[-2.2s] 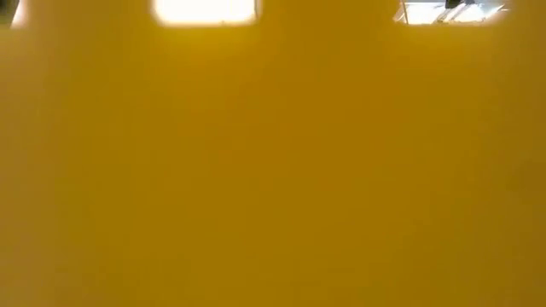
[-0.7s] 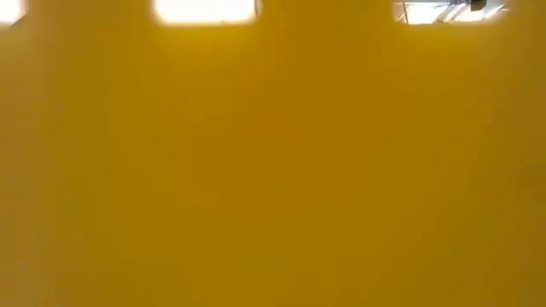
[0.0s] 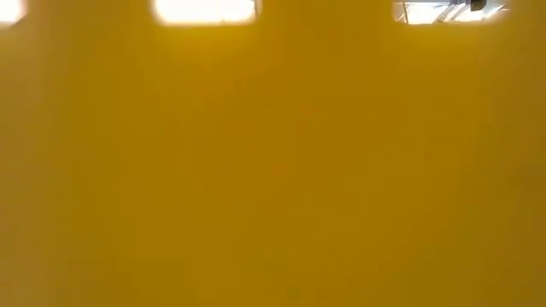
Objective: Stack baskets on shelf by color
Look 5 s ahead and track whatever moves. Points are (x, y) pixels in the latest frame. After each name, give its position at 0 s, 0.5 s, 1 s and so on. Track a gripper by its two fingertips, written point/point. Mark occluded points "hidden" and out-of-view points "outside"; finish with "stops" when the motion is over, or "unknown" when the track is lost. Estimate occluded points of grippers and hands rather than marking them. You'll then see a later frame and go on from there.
yellow plastic basket: (273, 153) (273, 153) (273, 153) (273, 153) (273, 153) (273, 153) (273, 153) (328, 155) (404, 160) (419, 172) (431, 181)
left gripper: outside outside outside outside outside outside outside outside (233, 65)/(246, 59) (273, 69)/(297, 64) (292, 88)/(327, 86)

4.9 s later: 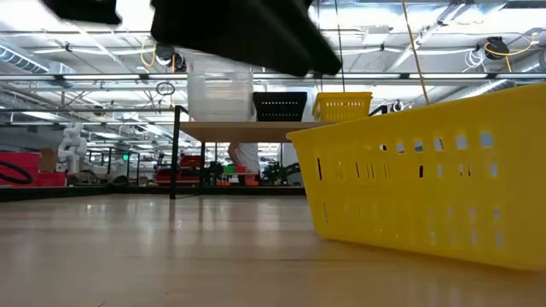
yellow plastic basket: (431, 181) (431, 181) (428, 179) (395, 139) (371, 98) (346, 58) (343, 71) (341, 83) (342, 95) (343, 103) (343, 103)
left gripper: (305, 72)/(338, 68) (305, 96)/(329, 94) (329, 158)/(348, 135) (350, 96)/(352, 90) (340, 67)/(343, 62) (331, 37)/(335, 34) (334, 58)/(337, 56) (331, 74)/(335, 71) (332, 75)/(336, 72) (329, 53)/(335, 50) (268, 42)/(274, 38)

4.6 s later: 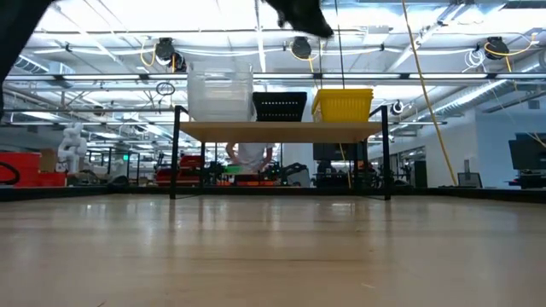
left gripper: (325, 37)/(333, 33) (253, 43)/(259, 39) (186, 44)/(191, 40) (149, 53)/(154, 49) (131, 68)/(135, 66) (127, 66)/(130, 63) (128, 74)/(133, 70) stops
right gripper: outside (393, 2)/(390, 0) (404, 22)/(400, 19) (415, 36)/(411, 33) (423, 37)/(419, 35) (412, 61)/(409, 58) (433, 27)/(430, 23) (431, 33)/(428, 30) (429, 45)/(426, 41) (425, 64)/(421, 61) (424, 71)/(421, 67)

